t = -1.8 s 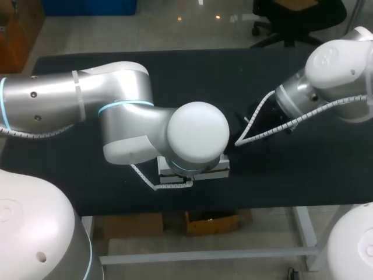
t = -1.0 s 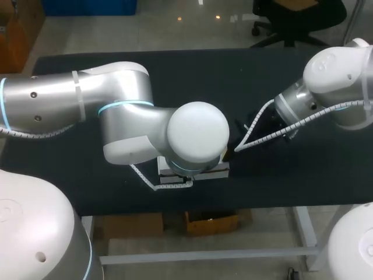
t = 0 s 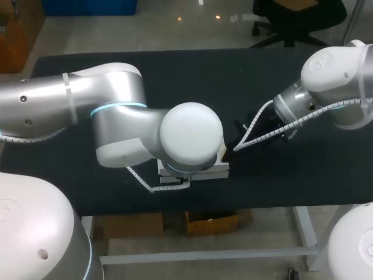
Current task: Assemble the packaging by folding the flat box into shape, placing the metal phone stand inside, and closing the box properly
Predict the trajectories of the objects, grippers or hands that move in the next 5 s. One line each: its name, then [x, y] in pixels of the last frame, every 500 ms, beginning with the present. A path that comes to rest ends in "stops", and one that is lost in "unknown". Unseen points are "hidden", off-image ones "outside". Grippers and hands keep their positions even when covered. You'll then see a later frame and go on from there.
robot's left gripper: [180, 165] [174, 156] [167, 158] [167, 161] [167, 165] [167, 167] [167, 162] [166, 165] [168, 161] [167, 157] [169, 163]
robot's right gripper: [227, 159] [227, 159] [227, 159] [227, 160] [228, 162] [228, 165] [228, 160] [227, 165] [226, 160] [236, 137] [255, 126]

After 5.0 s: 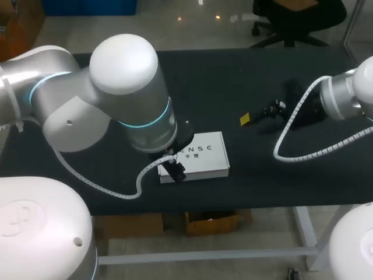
white cardboard box: [193, 157] [193, 157] [193, 157] [193, 157] [193, 157] [193, 157] [193, 157] [193, 157] [192, 154] [192, 146] [190, 136]
robot's left gripper: [169, 163] [167, 165] [168, 173] [185, 186] [192, 195] [194, 195] [193, 190] [194, 183] [193, 175] [192, 166] [191, 155]
robot's right gripper: [255, 126] [263, 126] [272, 121] [281, 112] [280, 110] [282, 105] [285, 102] [288, 100] stops

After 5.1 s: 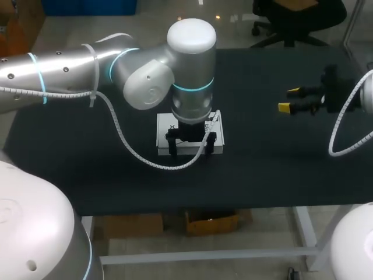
white cardboard box: [190, 134] [190, 122] [188, 111] [187, 100] [185, 90] [182, 81] [181, 74] [181, 71] stops
robot's left gripper: [191, 152] [190, 140] [188, 129] [186, 117] [185, 107] [182, 97] [181, 87] [184, 87] [177, 90] [171, 100] [168, 106]

